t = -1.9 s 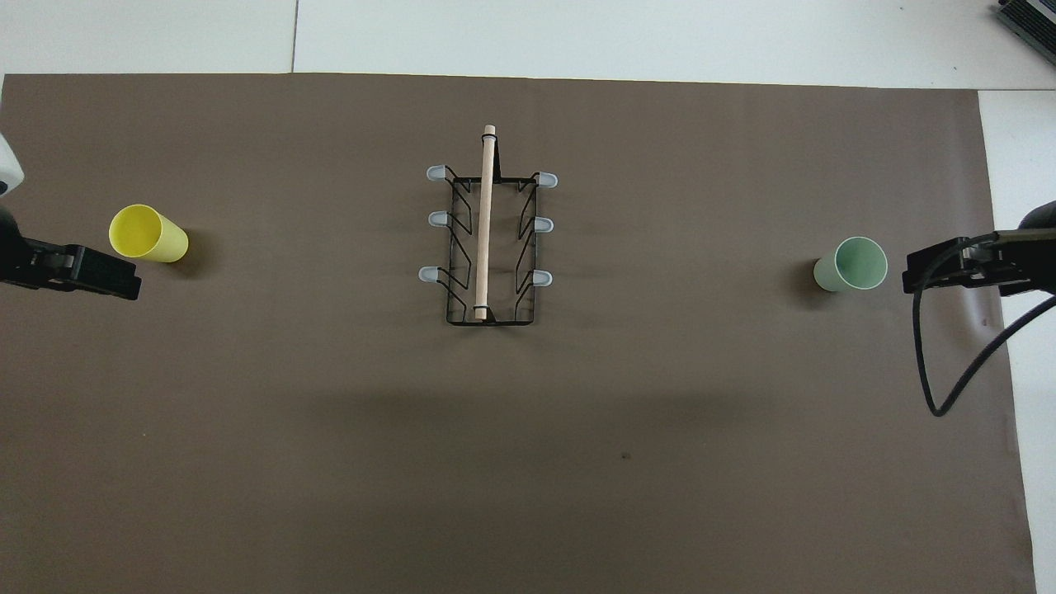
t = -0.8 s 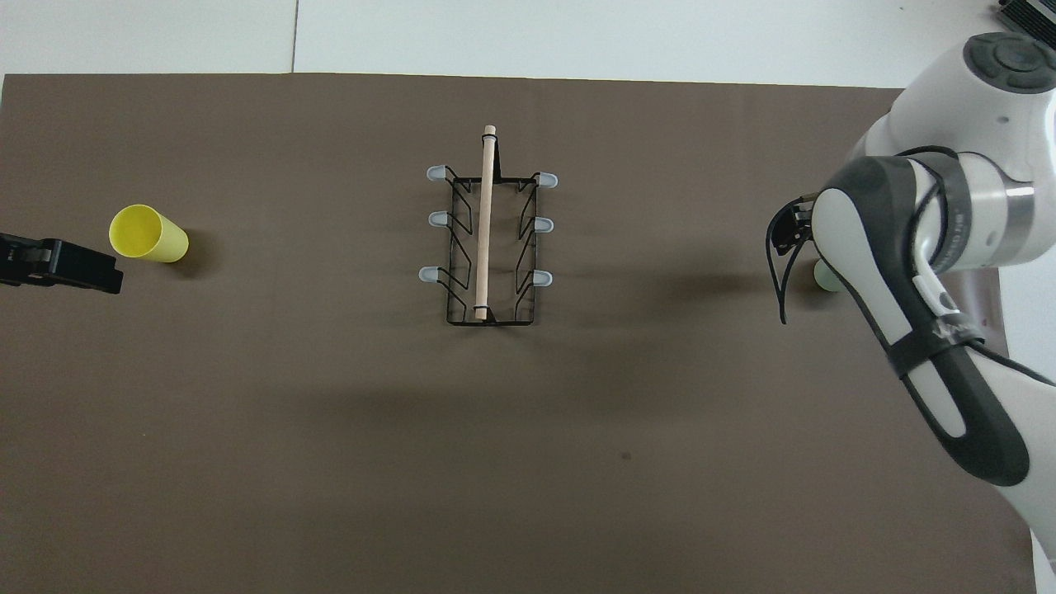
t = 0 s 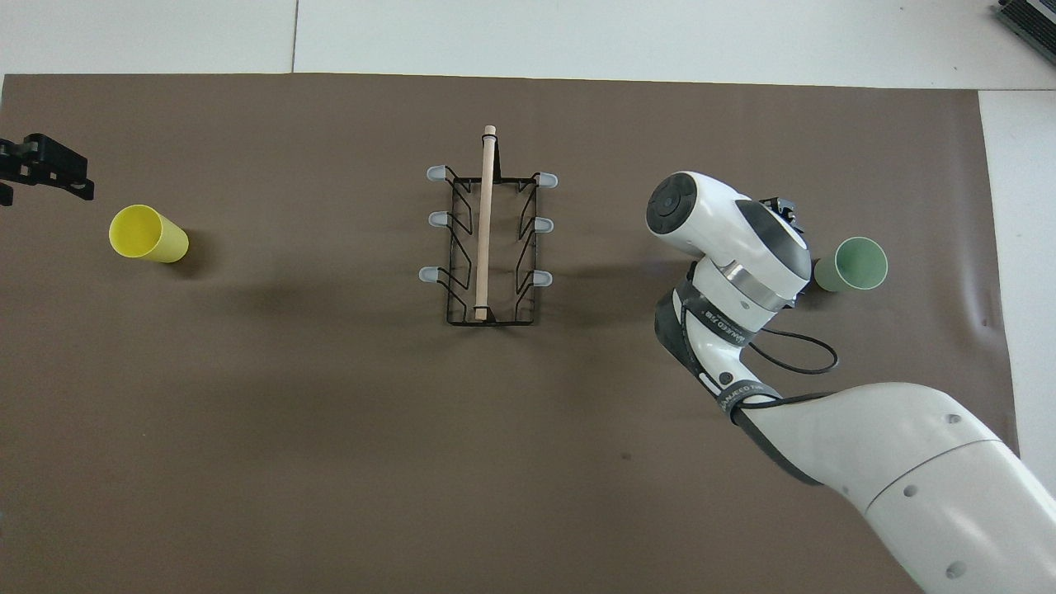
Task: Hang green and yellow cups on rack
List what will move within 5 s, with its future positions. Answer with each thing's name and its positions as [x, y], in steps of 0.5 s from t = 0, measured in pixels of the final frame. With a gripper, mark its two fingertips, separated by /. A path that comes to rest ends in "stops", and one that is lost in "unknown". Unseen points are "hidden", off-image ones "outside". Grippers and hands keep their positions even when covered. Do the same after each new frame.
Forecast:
yellow cup: [148, 234] [148, 234] [148, 234] [148, 234] [148, 234] [148, 234] [150, 233] [159, 227] [206, 218] [174, 192] [151, 182]
green cup: [851, 266] [851, 266] [851, 266] [851, 266] [852, 266] [854, 265] [852, 266] hidden [761, 256] [711, 234] [671, 224]
robot's left gripper: [85, 190]/[8, 196] [91, 173]/[25, 196] [77, 157]/[36, 208] [85, 165]/[63, 220] [65, 181]/[70, 241] [100, 215]/[121, 268] [135, 219]/[160, 268] [161, 208]/[189, 255] [207, 198]/[229, 237] [171, 166]/[192, 211] [140, 142]/[150, 194]
robot's right gripper: [799, 232]/[799, 288] [807, 245]/[826, 299] [822, 249]/[838, 304] [826, 239]/[847, 292] [836, 237]/[859, 290] [840, 245]/[858, 282] [845, 240]/[852, 281] [823, 245]/[810, 288] [781, 243]/[754, 281] [724, 223]/[695, 255] [667, 203]/[643, 234]

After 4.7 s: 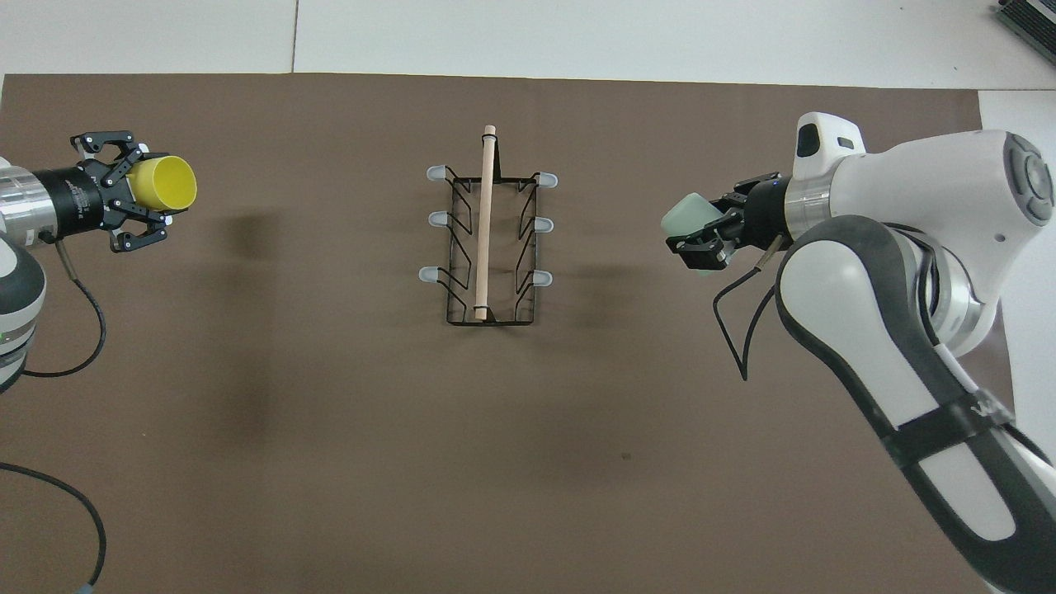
yellow cup: [162, 183] [147, 182] [212, 182] [318, 218] [372, 229] [400, 247] [421, 261] [428, 268] [433, 278] stops
green cup: [695, 226] [660, 223] [638, 210] [596, 222] [564, 235] [549, 246] [538, 258] [534, 271] [532, 283] stops
robot's left gripper: [164, 157]/[181, 204] [152, 147]/[151, 199] [245, 165]/[213, 207] [338, 193]/[291, 221] [406, 222]/[358, 245] [426, 234]/[381, 259] [450, 248]/[409, 274] [454, 238]/[399, 275] [418, 217]/[357, 250] [367, 192]/[301, 218] [308, 168]/[235, 187]
robot's right gripper: [703, 213]/[675, 244] [658, 200]/[636, 232] [639, 183]/[616, 215] [598, 193]/[571, 225] [565, 204]/[538, 240] [546, 219]/[522, 256] [534, 230]/[511, 268] [535, 240]/[512, 275] [544, 236]/[512, 285] [570, 205]/[530, 255] [613, 198]/[568, 254]

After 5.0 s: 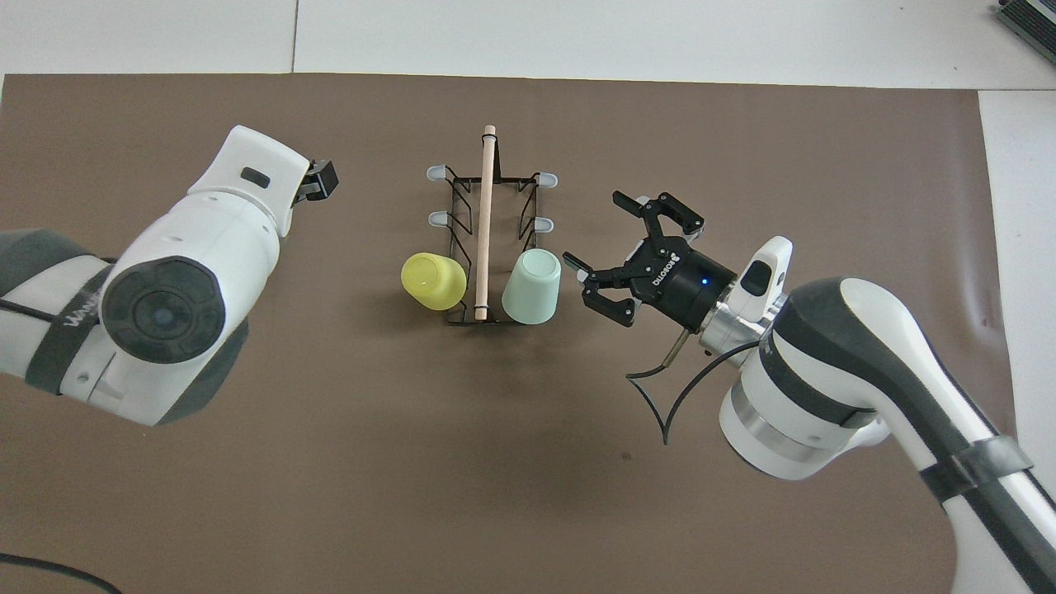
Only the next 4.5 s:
robot's left gripper: [308, 168]/[235, 187] [217, 198]/[137, 207] [106, 230]/[23, 230] [91, 249]/[7, 243] [100, 273]/[14, 262] [124, 290]/[33, 271] [125, 289]/[34, 270] [111, 289]/[20, 272] stops
robot's right gripper: [613, 198]/[568, 254] [688, 179]/[655, 246] [747, 189]/[732, 256] [799, 211]/[786, 278] [834, 241]/[788, 291] [875, 281]/[799, 294] [996, 304]/[908, 301] [1016, 305]/[928, 299] [1007, 321]/[918, 317] [1008, 320]/[918, 317]

